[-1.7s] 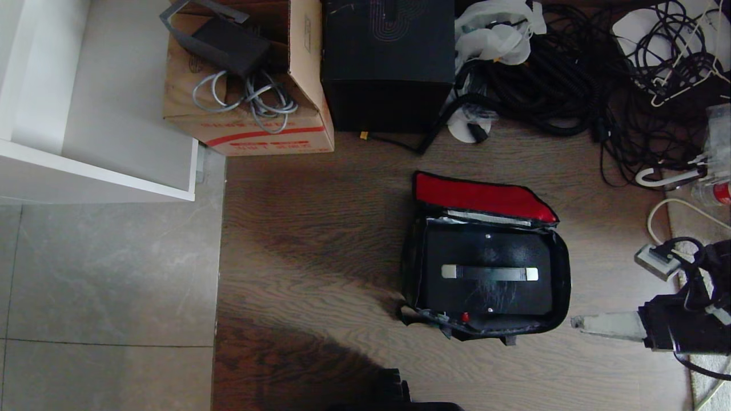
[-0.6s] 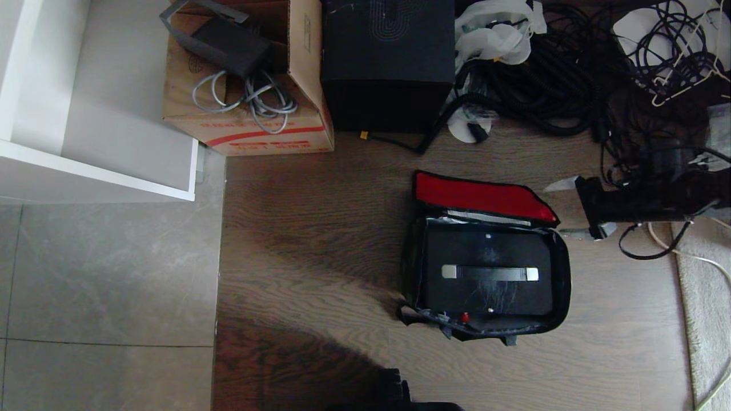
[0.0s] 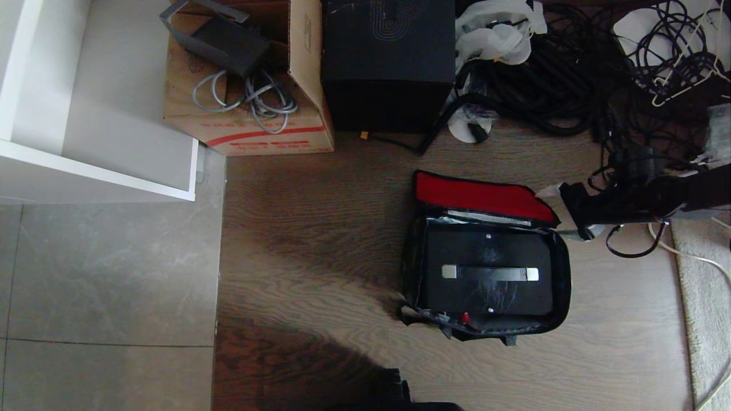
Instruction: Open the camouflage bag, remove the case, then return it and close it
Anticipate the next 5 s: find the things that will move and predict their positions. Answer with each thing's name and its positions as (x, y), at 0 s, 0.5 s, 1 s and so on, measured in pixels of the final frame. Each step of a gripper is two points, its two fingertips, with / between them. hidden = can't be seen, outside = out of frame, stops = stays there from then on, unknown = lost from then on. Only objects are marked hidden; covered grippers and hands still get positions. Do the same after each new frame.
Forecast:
camouflage bag with red lining: (485, 261) (485, 261) (485, 262) (482, 266) (477, 269) (476, 268) (477, 266) (477, 266) (475, 266) (464, 263) (439, 253)
robot's right gripper: (541, 188)/(560, 224) (574, 188)/(591, 209) (577, 251)/(577, 252) (553, 279)/(553, 279) (538, 295)/(539, 296) (550, 287)/(551, 287) (575, 305)/(576, 305) (569, 302)/(570, 302) (545, 301)/(546, 301) (520, 298)/(520, 298) (488, 284)/(488, 284)

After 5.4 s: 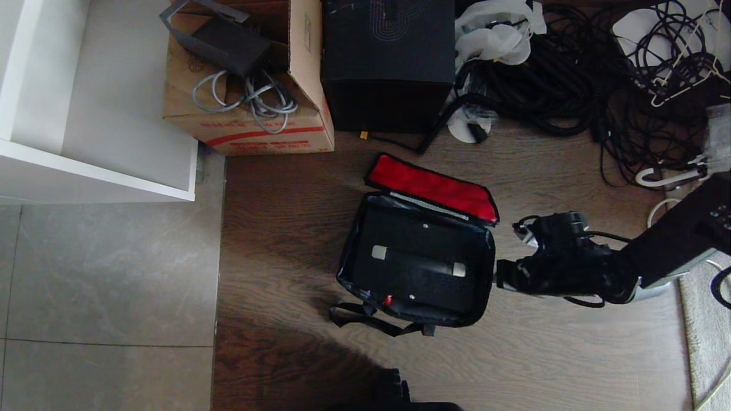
robot's right gripper: (487, 275)/(488, 275) (516, 254)/(516, 254) (510, 227)/(510, 228) (507, 204)/(508, 205) (494, 191)/(506, 210) (485, 173)/(496, 201) (484, 182)/(490, 198) (487, 188)/(487, 189) (499, 192)/(500, 193) (496, 179)/(496, 180) (493, 206)/(494, 207)

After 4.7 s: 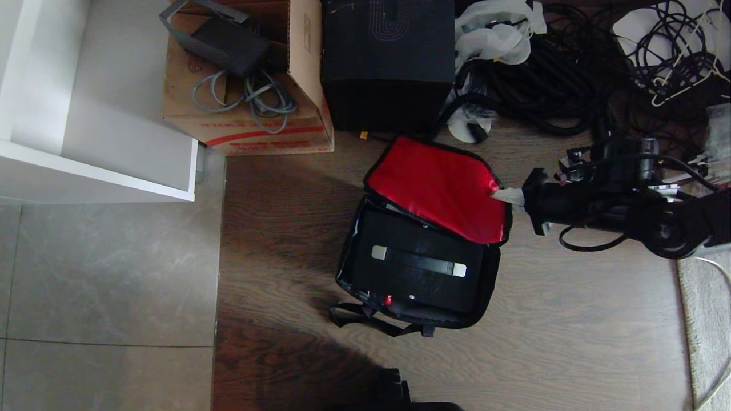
camouflage bag with red lining: (423, 237) (421, 239) (420, 247) (418, 266) (420, 296) stops
robot's right gripper: (492, 188)/(493, 189) (492, 214)/(493, 215) (486, 248)/(486, 249) (488, 279)/(489, 280) (504, 336)/(506, 336) (496, 335)/(510, 339) (495, 345)/(516, 353) (539, 291)/(544, 293) (629, 350)/(630, 350) outside outside

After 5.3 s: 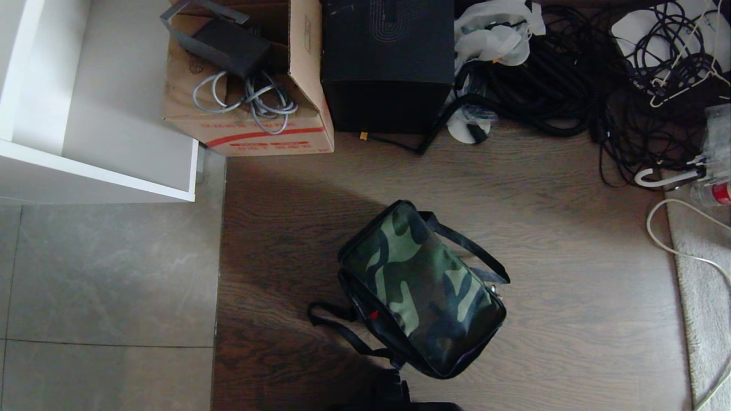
camouflage bag with red lining: (420, 290) (420, 290) (419, 297) (416, 306) (414, 316) (413, 328) (412, 340) (410, 353) (410, 367) (409, 382) (410, 396)

